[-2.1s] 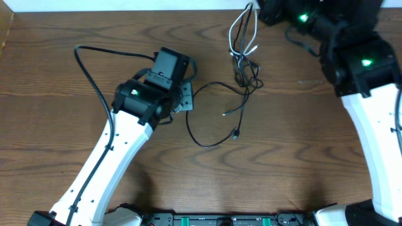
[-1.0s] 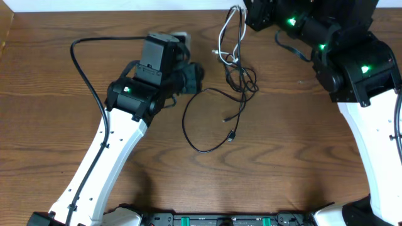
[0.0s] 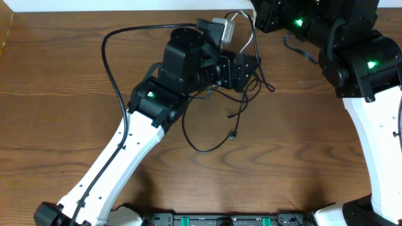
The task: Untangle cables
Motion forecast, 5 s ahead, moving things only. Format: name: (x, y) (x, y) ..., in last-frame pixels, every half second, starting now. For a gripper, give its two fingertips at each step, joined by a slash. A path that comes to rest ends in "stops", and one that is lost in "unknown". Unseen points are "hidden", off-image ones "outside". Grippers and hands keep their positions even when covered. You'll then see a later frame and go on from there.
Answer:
white cable: (240, 36) (240, 36) (240, 36) (243, 35) (255, 34) (261, 42) (245, 69) (229, 95) (226, 100) stops
black cable with large USB plug: (219, 110) (219, 110) (219, 110) (219, 110) (216, 112) (211, 116) (209, 121) (207, 126) stops
long black cable with slim plugs: (247, 69) (247, 70) (245, 70) (242, 70) (226, 73) (201, 81) (188, 87) (175, 93) stops
robot's left gripper: (236, 53)/(259, 59) (219, 48)/(243, 52) (228, 47)/(252, 53) (249, 50)/(252, 50) (182, 48)/(183, 48) (127, 69)/(128, 69) (91, 83)/(93, 82) (80, 87)/(81, 86) (95, 84)/(96, 83) (100, 91)/(101, 90) (101, 92)/(102, 92)
robot's right gripper: outside outside outside outside (303, 1)/(303, 1) outside (383, 10)/(383, 10) outside (336, 19)/(347, 22) (242, 71)/(257, 62) (209, 107)/(216, 92)

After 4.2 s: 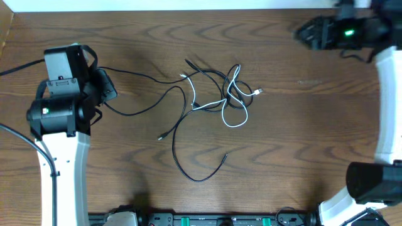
white cable: (226, 99) (224, 100) (223, 101) (221, 102) (220, 99) (241, 50) (280, 39) (292, 37) (268, 40) (263, 41) (283, 41)
black cable with large USB plug: (206, 127) (206, 127) (206, 127) (206, 127) (206, 126) (215, 121) (253, 106) (269, 100) (268, 102) stops
long black cable with slim plugs: (175, 93) (174, 94) (173, 95) (173, 96) (175, 95) (178, 97) (182, 98) (193, 96) (207, 91) (215, 87) (209, 78)
robot's left gripper: (96, 84)/(97, 84) (101, 92)/(102, 92) (101, 92)/(102, 92) (101, 93)/(102, 92) (103, 93)/(104, 92) (104, 94)/(106, 93) (105, 94)/(106, 93) (122, 92)/(126, 90) (147, 89)/(168, 82) (161, 68)/(187, 62) (212, 54)/(235, 57)
robot's right gripper: (287, 40)/(303, 38) (226, 89)/(238, 76) (207, 113)/(213, 97) (208, 114)/(212, 102) (211, 91)/(211, 91) (272, 7)/(272, 7) outside outside (265, 2)/(265, 2) (257, 3)/(257, 3) (305, 22)/(305, 22)

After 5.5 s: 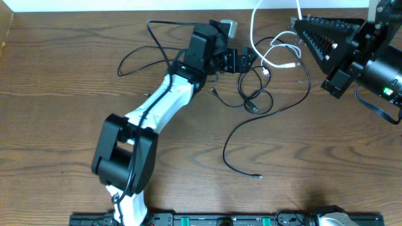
white cable: (278, 41) (278, 40) (278, 39) (283, 40) (286, 39) (322, 42) hidden (397, 77) (386, 49) (382, 55) (384, 51)
black cable with large USB plug: (267, 102) (267, 102) (267, 102) (259, 108) (250, 115) (244, 119) stops
robot's left gripper: (234, 49)/(258, 53) (238, 52)/(260, 56) (243, 57)/(261, 59) (249, 66)/(250, 66) (209, 90)/(210, 90) (201, 104)/(202, 104) (201, 104)/(202, 104) (201, 106)/(202, 106) (200, 106)/(202, 106) (200, 106)/(202, 106) (196, 106)/(206, 106)
robot's right gripper: (296, 26)/(296, 26) (294, 31)/(294, 31) (292, 31)/(292, 31) (295, 30)/(295, 30) outside outside outside outside outside outside outside

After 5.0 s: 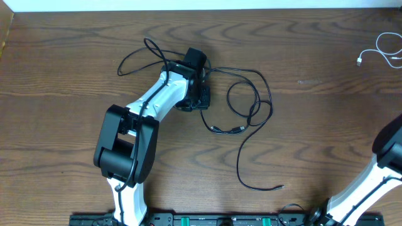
black cable with large USB plug: (244, 119) (244, 119) (244, 119) (244, 119) (244, 119) (244, 119) (244, 119) (242, 118) (237, 116) (234, 113) (244, 118)
long black cable with slim plugs: (201, 83) (201, 83) (201, 83) (201, 83) (201, 83) (201, 83) (201, 83) (205, 78) (215, 67) (226, 56) (278, 70)
robot's left gripper: (196, 106)/(206, 106) (188, 88)/(208, 89) (139, 92)/(165, 88) (127, 97)/(153, 91) (127, 98)/(153, 91) (127, 98)/(153, 92) (127, 98)/(153, 91) (127, 99)/(153, 92) (127, 99)/(153, 92) (130, 99)/(155, 93) (136, 98)/(160, 92)
robot's right gripper: outside outside/(387, 1) (279, 39)/(308, 40) (239, 69)/(259, 66) (227, 91)/(239, 89) (228, 103)/(238, 101) (224, 108)/(233, 106) (222, 100)/(222, 100) (232, 18)/(232, 18) outside outside

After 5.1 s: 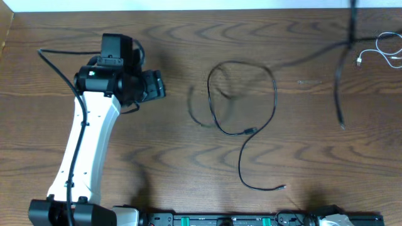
black cable with large USB plug: (246, 119) (246, 122) (246, 123) (246, 123) (246, 123) (246, 123) (246, 123) (246, 123) (244, 122) (232, 119) (225, 116)
long black cable with slim plugs: (289, 72) (299, 83) (307, 91) (308, 93) (308, 92) (309, 92) (310, 91) (310, 91) (310, 91) (310, 91) (308, 96)
robot's left gripper: (141, 92)/(165, 87) (180, 84)/(203, 86) (193, 88)/(214, 90) (211, 96)/(227, 97) (209, 103)/(225, 101) (214, 104)/(227, 103) (212, 103)/(224, 102) (211, 106)/(223, 105) (213, 107)/(214, 107) (190, 96)/(191, 96) (174, 90)/(175, 90)

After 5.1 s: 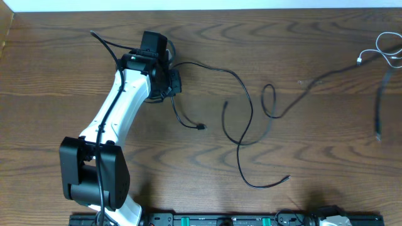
long black cable with slim plugs: (308, 97) (315, 121) (305, 121) (299, 124) (296, 126) (295, 128) (300, 115) (317, 80) (333, 45) (371, 75) (397, 102)
robot's right gripper: outside outside (339, 13)/(339, 13) (297, 87)/(297, 87) (278, 133)/(278, 133) (252, 160)/(263, 157) (256, 160)/(257, 160) (272, 105)/(272, 105) (389, 11)/(389, 11) outside outside

